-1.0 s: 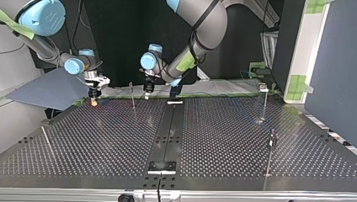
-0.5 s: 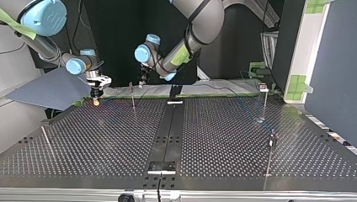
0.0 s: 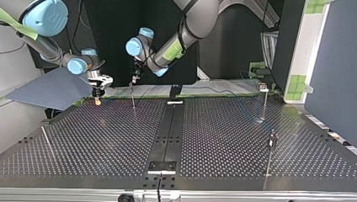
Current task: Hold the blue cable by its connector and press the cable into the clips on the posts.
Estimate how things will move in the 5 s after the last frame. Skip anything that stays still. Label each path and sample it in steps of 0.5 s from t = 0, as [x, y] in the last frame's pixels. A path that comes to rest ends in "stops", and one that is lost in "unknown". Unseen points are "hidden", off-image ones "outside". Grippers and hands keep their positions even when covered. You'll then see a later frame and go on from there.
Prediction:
robot's left gripper: [137, 80] [134, 78] [132, 78] [133, 77] [127, 74] [127, 81] [131, 82] [135, 81] [137, 82] [140, 78] [146, 69]

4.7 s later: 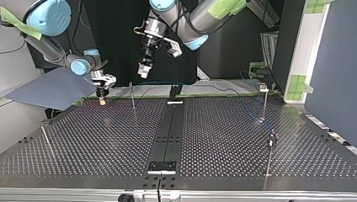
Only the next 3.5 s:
robot's left gripper: [143, 75] [151, 63] [165, 53] [176, 43] [180, 40] stops
robot's right gripper: [106, 101] [103, 104] [99, 105] [97, 111] stops

